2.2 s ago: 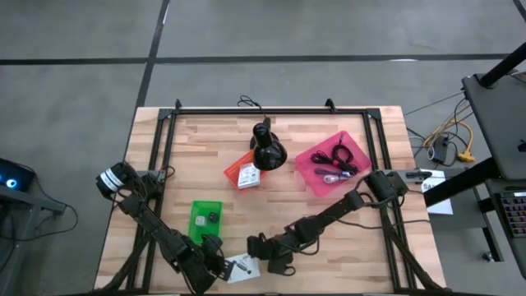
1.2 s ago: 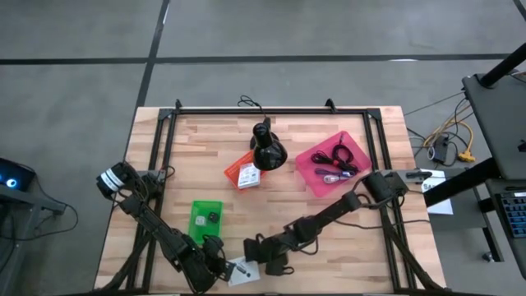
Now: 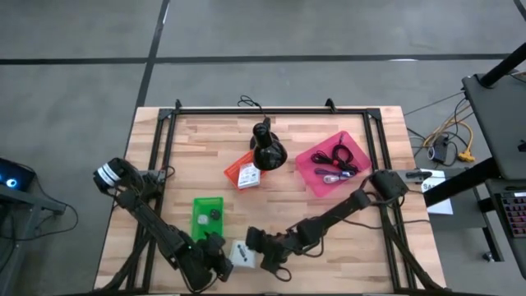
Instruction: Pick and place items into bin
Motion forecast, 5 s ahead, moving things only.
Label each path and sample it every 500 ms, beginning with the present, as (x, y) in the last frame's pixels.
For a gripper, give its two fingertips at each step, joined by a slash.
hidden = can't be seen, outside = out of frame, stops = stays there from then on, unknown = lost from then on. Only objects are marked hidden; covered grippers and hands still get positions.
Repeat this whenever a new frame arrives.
white product box: (242, 254) (249, 240) (256, 217) (253, 185) (246, 173) stops
robot's left gripper: (231, 265)/(231, 265) (233, 278)/(233, 278) (230, 246)/(230, 246) (219, 213)/(219, 213) (212, 202)/(212, 202) (211, 190)/(211, 190) stops
robot's right gripper: (249, 248)/(248, 247) (255, 242)/(254, 241) (267, 215)/(266, 214) (263, 181)/(263, 180) (254, 174)/(254, 173) (252, 170)/(251, 169) (254, 169)/(254, 167) (254, 171)/(253, 164) (251, 174)/(249, 167) (251, 178)/(250, 172) (274, 189)/(274, 186)

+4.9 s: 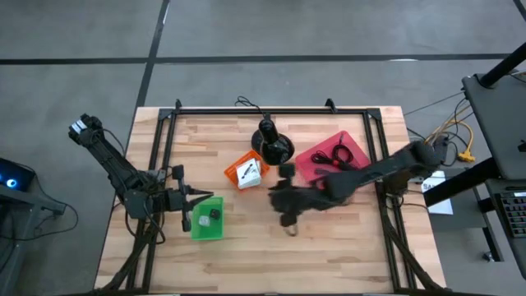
robot's left gripper: (211, 191)/(211, 191) (220, 190)/(220, 190) (225, 159)/(225, 159) (213, 172)/(213, 172) (206, 175)/(206, 175) (206, 175)/(206, 175) (206, 177)/(206, 177) stops
robot's right gripper: (267, 191)/(267, 188) (298, 183)/(299, 181) (313, 173)/(313, 173) (315, 176)/(315, 176) (317, 178)/(317, 178) (320, 173)/(320, 173) (324, 178)/(324, 178) (330, 176)/(330, 176) stops

